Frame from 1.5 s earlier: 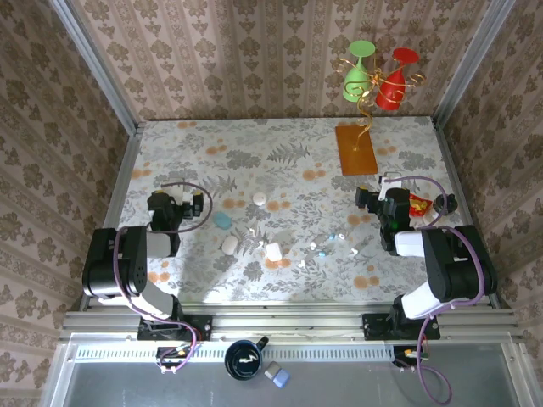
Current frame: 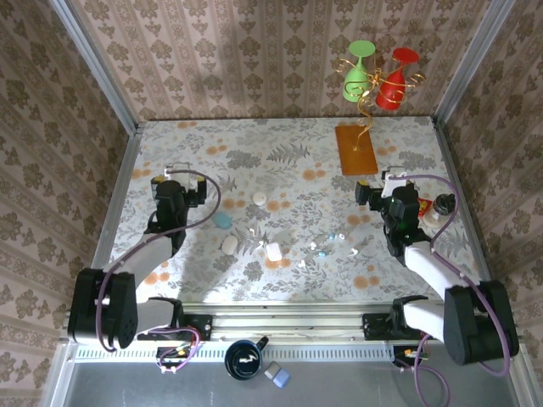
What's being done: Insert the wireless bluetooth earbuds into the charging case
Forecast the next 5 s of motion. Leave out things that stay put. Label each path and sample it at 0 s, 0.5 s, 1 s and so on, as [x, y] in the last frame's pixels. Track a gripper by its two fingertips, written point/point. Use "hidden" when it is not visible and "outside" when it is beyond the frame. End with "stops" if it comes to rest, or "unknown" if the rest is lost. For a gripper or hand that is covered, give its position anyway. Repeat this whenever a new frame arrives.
blue charging case: [222, 220] [222, 220] [222, 220] [223, 221] [227, 222] [232, 224] [235, 225] hidden [286, 211] [298, 213] [297, 202]
robot's left gripper: [165, 178]/[197, 179] [184, 192]/[215, 189] [195, 223]/[220, 210] [213, 224]/[228, 211] [218, 224]/[230, 214] [221, 224]/[230, 216] [229, 217]/[239, 213] [248, 198]/[257, 201] [289, 208]/[293, 219] [297, 210]/[300, 221] [295, 204]/[301, 221]
robot's right gripper: [363, 181]/[394, 180] [322, 199]/[351, 190] [298, 213]/[325, 201] [298, 213]/[326, 200] [301, 210]/[329, 197] [302, 210]/[329, 197] [306, 205]/[334, 194] [314, 195]/[338, 195] [299, 201]/[312, 206] [292, 212]/[300, 214] [296, 212]/[300, 214]

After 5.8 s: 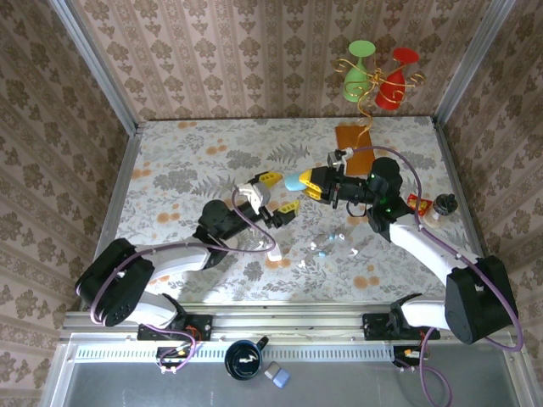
blue charging case: [295, 182] [297, 173] [296, 173] [297, 174] [297, 175] [297, 175] [296, 175] [296, 175] [296, 175] [294, 175] [288, 174]
robot's left gripper: [283, 177]/[299, 200] [291, 169]/[302, 189] [297, 169]/[304, 185] [299, 170]/[305, 184] [300, 172]/[307, 186] [301, 172]/[307, 186] [300, 171]/[307, 186] [300, 171]/[306, 185] [300, 172]/[306, 185] [301, 173]/[306, 184] [289, 172]/[294, 182]
robot's right gripper: [300, 179]/[300, 184] [303, 169]/[301, 174] [302, 171]/[300, 176] [302, 172]/[300, 177] [302, 172]/[300, 177] [302, 172]/[300, 178] [302, 173]/[300, 178] [302, 173]/[300, 178] [302, 174]/[300, 179] [302, 174]/[301, 179] [311, 168]/[316, 178]

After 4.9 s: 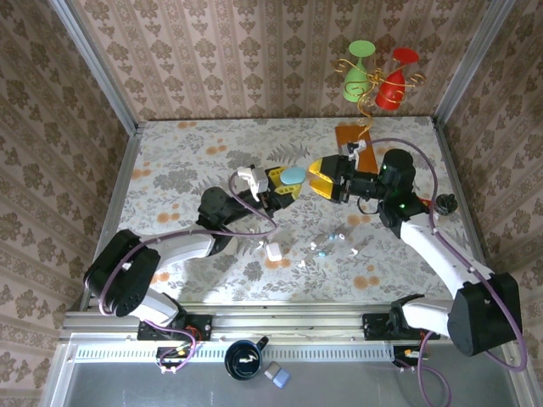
blue charging case: [293, 176] [287, 184] [289, 190] [289, 189] [288, 186] [288, 185] [286, 186] [283, 182] [274, 176] [269, 177] [265, 179]
robot's left gripper: [294, 173]/[299, 184] [287, 183]/[290, 193] [292, 191]/[294, 201] [291, 189]/[292, 199] [291, 188]/[293, 198] [291, 187]/[292, 198] [290, 190]/[293, 201] [285, 184]/[289, 194] [276, 178]/[281, 187] [269, 182]/[274, 191] [266, 182]/[271, 191]
robot's right gripper: [310, 169]/[310, 183] [307, 193]/[324, 176] [294, 199]/[311, 174] [294, 193]/[312, 169] [298, 180]/[319, 159] [300, 181]/[320, 160] [295, 177]/[315, 160] [306, 183]/[328, 166] [322, 210]/[342, 209] [307, 238]/[327, 238] [306, 246]/[325, 245]

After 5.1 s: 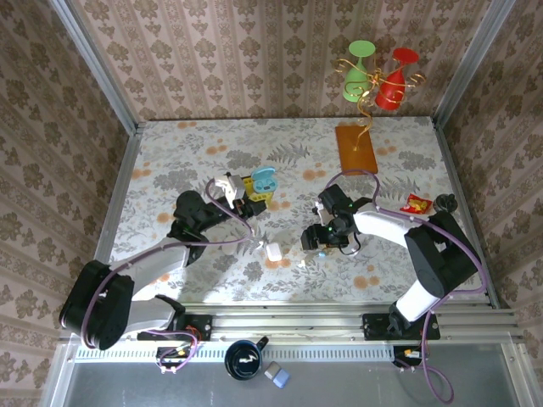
blue charging case: [264, 180] [259, 178] [255, 177] [253, 178] [251, 176] [246, 172] [232, 164] [226, 160] [227, 161] [237, 167] [259, 179]
robot's left gripper: [266, 182]/[271, 192] [259, 179]/[265, 188] [258, 178]/[263, 188] [256, 180]/[262, 190] [256, 180]/[262, 189] [246, 174]/[253, 182] [232, 167]/[240, 174] [228, 164]/[236, 170] [229, 164]/[237, 171] [237, 169]/[244, 175] [260, 180]/[266, 189]
robot's right gripper: [306, 246]/[325, 246] [308, 253]/[327, 252] [306, 248]/[325, 246] [302, 251]/[320, 249] [305, 254]/[323, 252] [312, 248]/[332, 243] [312, 251]/[326, 245] [317, 254]/[324, 250] [321, 253]/[326, 251] [321, 250]/[326, 248] [313, 221]/[317, 222]

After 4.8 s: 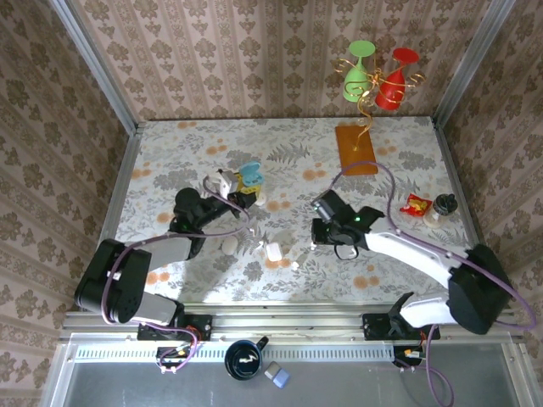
blue charging case: [251, 175] [269, 184] [279, 189] [283, 191] [283, 189] [281, 187] [278, 187] [275, 189] [272, 191] stops
blue earbud: hidden hidden [286, 197] [279, 195] [277, 194] [277, 193] [276, 193] [273, 195] [270, 196] stops
robot's left gripper: [252, 177]/[259, 185] [271, 185]/[276, 195] [282, 190]/[287, 200] [285, 191]/[290, 201] [285, 190]/[290, 200] [283, 189]/[289, 199] [275, 188]/[280, 197] [273, 189]/[279, 198] stops
robot's right gripper: [316, 233]/[321, 234] [300, 211]/[304, 212] [288, 193]/[291, 194] [281, 193]/[284, 194] [278, 193]/[282, 194] [279, 192]/[287, 193] [317, 202]/[330, 204] [326, 225]/[340, 229] [319, 223]/[333, 226] [322, 229]/[336, 231] [319, 240]/[334, 241]

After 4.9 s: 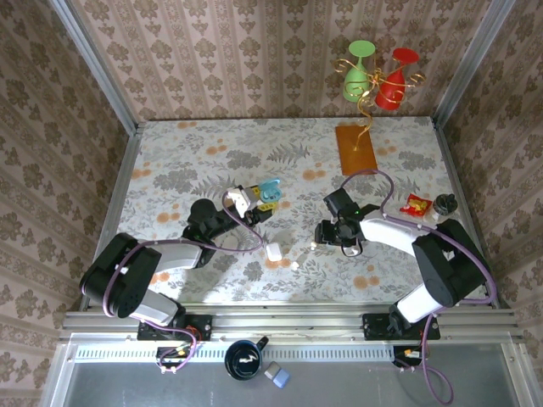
robot's right gripper: [320, 238]/[334, 240] [320, 244]/[335, 245] [318, 244]/[334, 244] [322, 235]/[338, 236] [320, 240]/[337, 237] [329, 247]/[346, 244] [336, 251]/[353, 247] [329, 239]/[344, 239] [337, 236]/[346, 238] [334, 239]/[343, 241] [332, 241]/[340, 243]

